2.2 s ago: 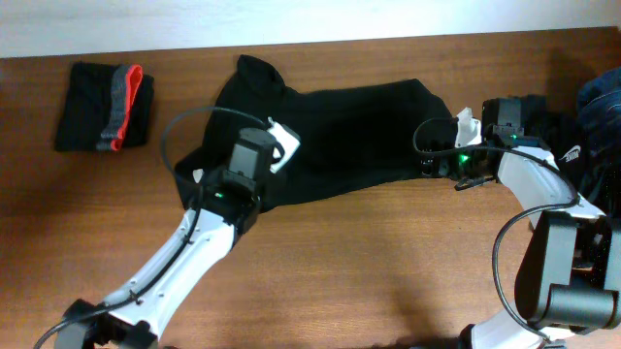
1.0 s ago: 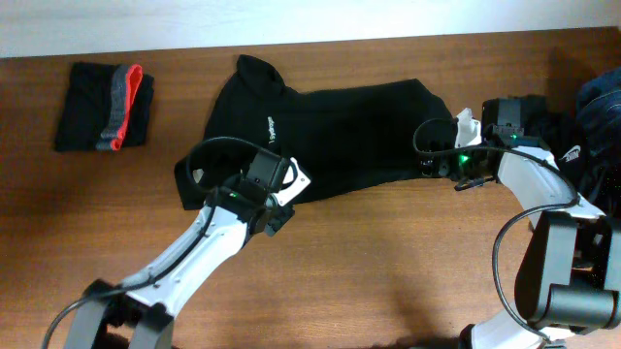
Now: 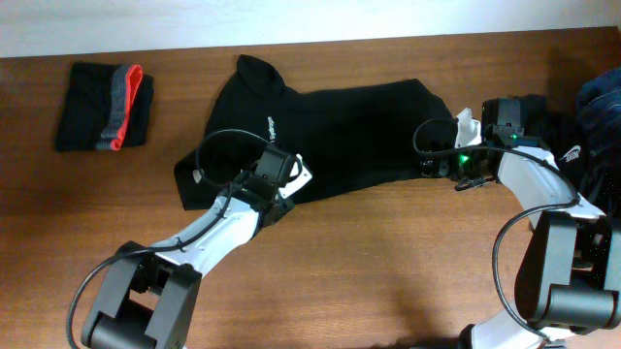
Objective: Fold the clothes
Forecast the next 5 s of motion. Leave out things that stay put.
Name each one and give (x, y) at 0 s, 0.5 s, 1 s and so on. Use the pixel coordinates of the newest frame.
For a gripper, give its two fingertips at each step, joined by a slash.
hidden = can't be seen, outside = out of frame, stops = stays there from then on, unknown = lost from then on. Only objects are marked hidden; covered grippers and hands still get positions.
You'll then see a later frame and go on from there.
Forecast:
robot's left gripper: (265, 183)/(275, 195) (258, 175)/(260, 177) (260, 158)/(261, 159) (249, 169)/(261, 183) (254, 156)/(280, 183) (263, 180)/(278, 196) (266, 178)/(278, 192) (273, 191)/(275, 192) (273, 161)/(273, 161) (247, 135)/(264, 149) (246, 121)/(281, 144)

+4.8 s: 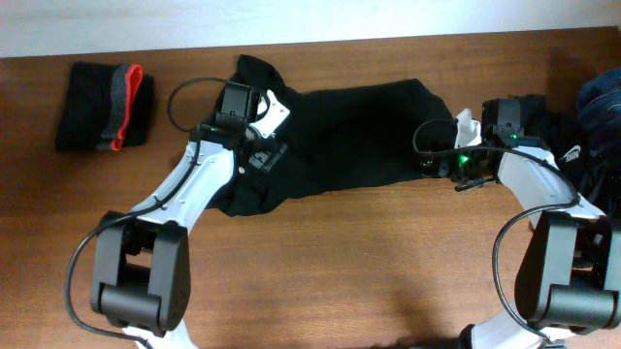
robot's left gripper: (246, 125)/(276, 148) (251, 139)/(284, 160) (255, 161)/(286, 177) (256, 162)/(285, 175) (256, 162)/(285, 175) (256, 162)/(285, 175) (255, 166)/(276, 175) (244, 166)/(266, 174) (243, 166)/(265, 174) (224, 159)/(251, 166) (190, 119)/(230, 126)
robot's right gripper: (415, 163)/(448, 171) (435, 151)/(476, 158) (449, 155)/(490, 165) (451, 169)/(481, 175) (446, 167)/(476, 171) (447, 170)/(469, 173) (470, 165)/(470, 165) (474, 155)/(485, 154) (484, 153)/(522, 151) (458, 131)/(502, 125) (416, 118)/(460, 110)

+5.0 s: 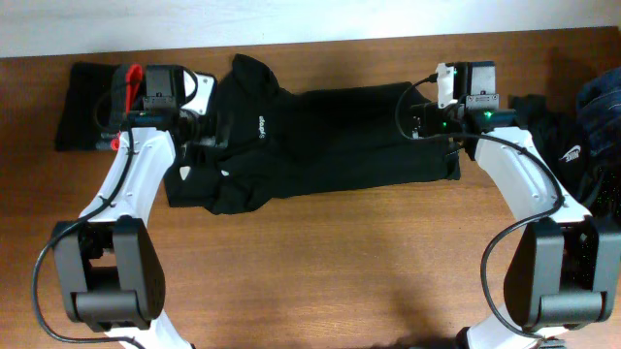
robot's left gripper: (190, 119)/(230, 126) (189, 66)/(232, 69) (192, 11)/(231, 10) (216, 43)/(247, 41) (225, 62)/(250, 61) (229, 64)/(258, 64) (229, 66)/(257, 68) (224, 75)/(249, 78) (224, 77)/(248, 80) (228, 75)/(242, 77) (227, 61)/(238, 63)
robot's right gripper: (416, 118)/(460, 110) (416, 71)/(455, 68) (412, 35)/(449, 33) (396, 69)/(430, 68) (395, 78)/(429, 78) (393, 87)/(426, 87) (392, 88)/(425, 87) (393, 87)/(425, 87) (392, 91)/(423, 91) (394, 95)/(420, 95) (397, 86)/(420, 86)

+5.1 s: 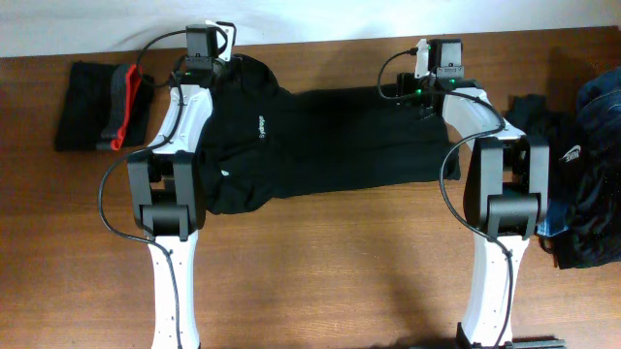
black T-shirt with white logo: (303, 142) (303, 142) (303, 142) (303, 141) (303, 137) (304, 136) (305, 140) (307, 147) (309, 153) (309, 157) (309, 158)
robot's left gripper: (224, 61)/(241, 63) (223, 68)/(247, 71) (234, 71)/(239, 71) (237, 71)/(237, 71) (231, 48)/(231, 48) (224, 60)/(224, 60) (221, 73)/(221, 73) (229, 93)/(229, 93) (221, 113)/(221, 113) (221, 123)/(221, 123) (218, 130)/(218, 130)
robot's right gripper: (398, 86)/(421, 85) (399, 86)/(423, 85) (403, 87)/(420, 86) (411, 89)/(412, 89) (411, 89)/(412, 89) (416, 85)/(416, 85) (418, 86)/(418, 86) (419, 91)/(419, 91) (421, 104)/(421, 104) (425, 119)/(425, 119) (427, 126)/(427, 126)

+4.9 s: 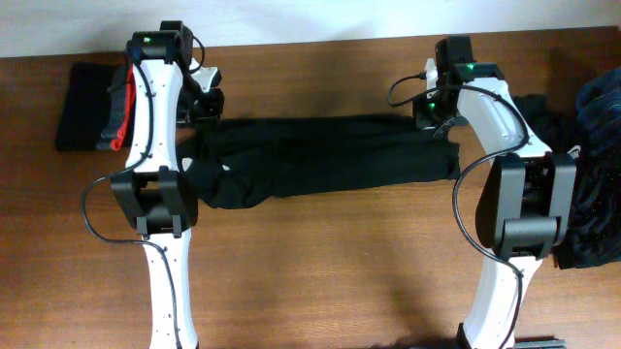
robot's left gripper: (218, 129)/(218, 129) (222, 147)/(222, 147) (213, 140)/(221, 139) (194, 93)/(228, 91) (249, 111)/(253, 111) (253, 119)/(253, 119) (255, 124)/(255, 124) (250, 156)/(250, 156) (249, 152)/(249, 152) (243, 153)/(243, 153) (236, 117)/(268, 122)
robot's right gripper: (427, 123)/(427, 123) (426, 131)/(427, 131) (409, 138)/(445, 135) (409, 116)/(446, 114) (415, 137)/(415, 137) (411, 149)/(411, 149) (411, 149)/(411, 149) (410, 149)/(411, 149) (410, 149)/(411, 149) (409, 149)/(411, 149) (403, 149)/(413, 149)

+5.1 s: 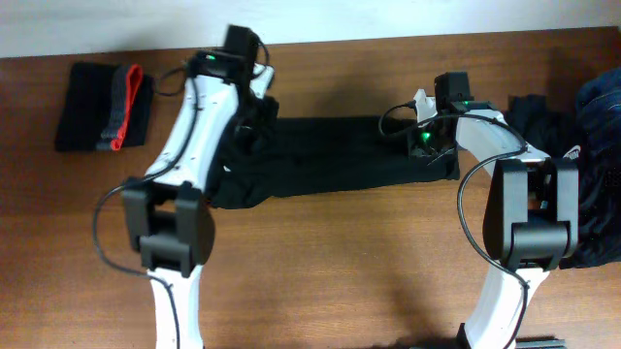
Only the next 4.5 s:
robot's left gripper: (247, 123)/(273, 129) (263, 138)/(273, 141) (265, 148)/(265, 148) (263, 164)/(263, 164) (251, 184)/(275, 187) (238, 143)/(271, 146) (224, 131)/(255, 136) (224, 131)/(246, 134) (229, 130)/(242, 132) (232, 146)/(232, 146)

